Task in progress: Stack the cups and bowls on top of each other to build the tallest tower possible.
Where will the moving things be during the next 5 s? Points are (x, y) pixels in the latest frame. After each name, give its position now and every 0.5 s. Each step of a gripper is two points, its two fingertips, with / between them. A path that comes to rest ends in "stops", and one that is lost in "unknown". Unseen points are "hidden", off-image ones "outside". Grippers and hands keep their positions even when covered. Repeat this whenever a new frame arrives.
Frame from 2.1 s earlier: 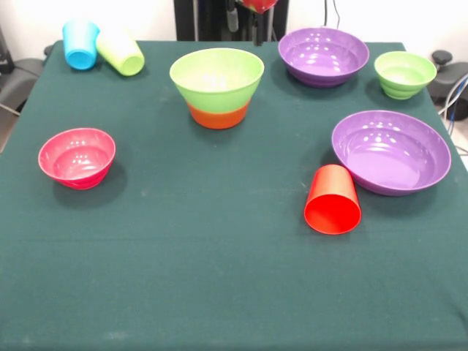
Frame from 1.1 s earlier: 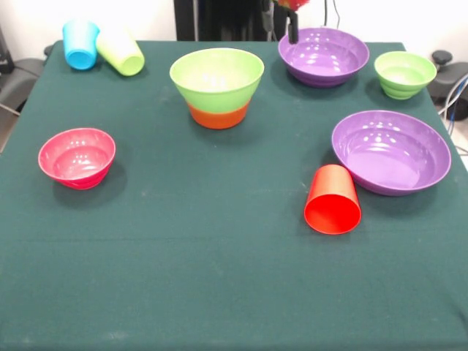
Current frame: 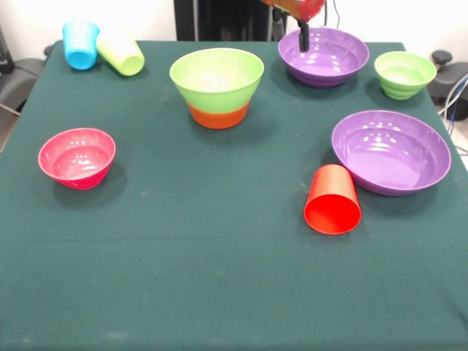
robot gripper: (279, 39)/(304, 51) (279, 47)/(303, 59) (282, 49)/(305, 62) (285, 50)/(309, 63) (283, 46)/(307, 58) (273, 33)/(298, 45) (261, 23)/(285, 37) (241, 21)/(264, 35) (209, 10)/(231, 25) (191, 6)/(214, 22) (172, 3)/(194, 19)

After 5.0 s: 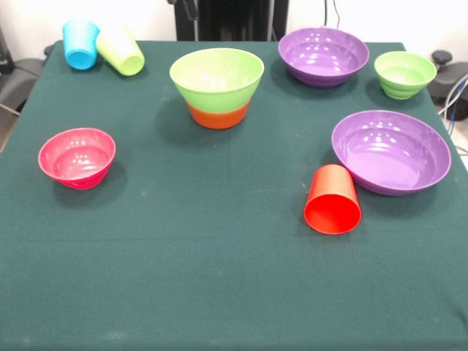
robot gripper: (172, 3)/(194, 19) (148, 1)/(170, 18) (125, 15)/(146, 33) (123, 31)/(144, 48) (126, 42)/(147, 58) (127, 43)/(148, 58) (119, 27)/(141, 42) (112, 14)/(134, 30) (108, 15)/(127, 30) (113, 32)/(131, 47) (133, 54)/(151, 66)

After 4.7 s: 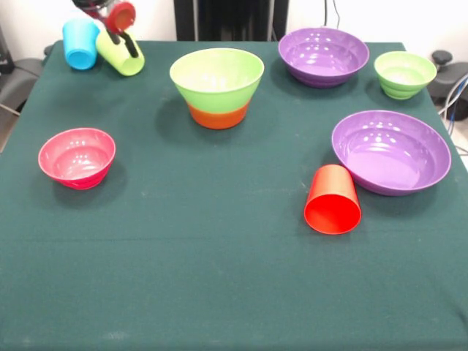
robot gripper: (117, 42)/(135, 56) (139, 58)/(158, 70) (137, 54)/(156, 66) (118, 39)/(138, 51) (115, 23)/(134, 35) (114, 8)/(133, 19) (112, 1)/(130, 8) (123, 7)/(139, 17) (141, 17)/(158, 25) (151, 21)/(167, 28) (150, 20)/(166, 28)

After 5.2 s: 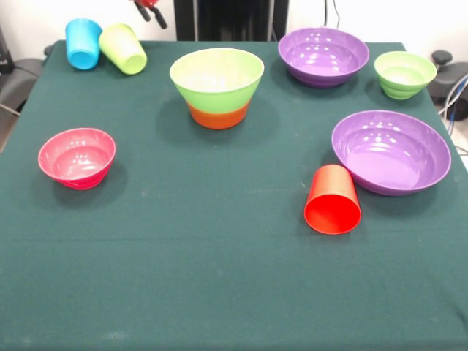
light green cup: (123, 50) (123, 50) (122, 50) (119, 52) (118, 53) (117, 58) (113, 61) (111, 63) (110, 64) (109, 66) (106, 69)
blue cup: (83, 44) (83, 44) (83, 44) (80, 44) (80, 44) (83, 44) (88, 44) (94, 44) stops
robot gripper: (148, 20)/(165, 28) (137, 24)/(154, 32) (124, 31)/(140, 39) (116, 34)/(132, 43) (114, 35)/(130, 44) (118, 42)/(134, 51) (124, 48)/(143, 57) (124, 51)/(146, 62) (122, 53)/(144, 64) (119, 55)/(141, 67) (116, 57)/(139, 69)

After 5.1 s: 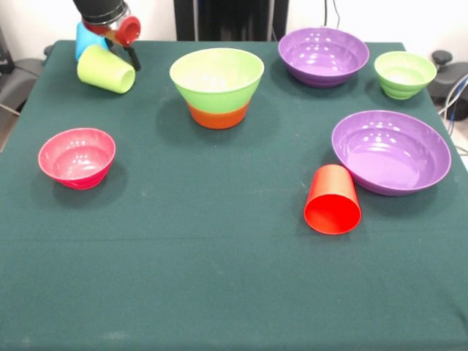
light green cup: (105, 69) (94, 75) (93, 75) (89, 78) (88, 80) (88, 80) (88, 80) (90, 86) (92, 99) (93, 104) (94, 106)
robot gripper: (116, 58)/(138, 69) (105, 60)/(126, 71) (105, 61)/(126, 72) (92, 57)/(113, 68) (68, 46)/(87, 57) (67, 45)/(85, 55) (68, 46)/(86, 56) (65, 56)/(84, 66) (68, 76)/(86, 83) (79, 86)/(97, 91) (83, 89)/(101, 94)

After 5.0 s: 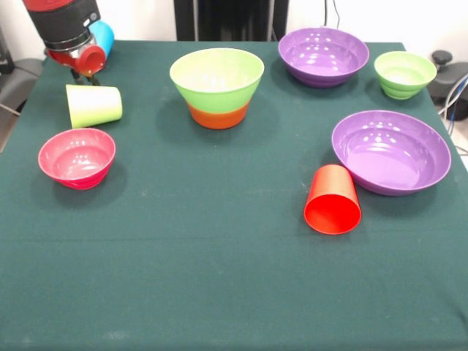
light green cup: (94, 106) (94, 107) (94, 107) (93, 104) (94, 105) (93, 103) (92, 96) (91, 88) stops
robot gripper: (83, 89)/(101, 94) (83, 89)/(102, 94) (86, 86)/(103, 90) (65, 91)/(82, 97) (48, 65)/(71, 77) (39, 48)/(64, 61) (40, 45)/(65, 58) (50, 57)/(77, 70) (58, 80)/(87, 94) (72, 96)/(100, 108) (90, 111)/(119, 122)

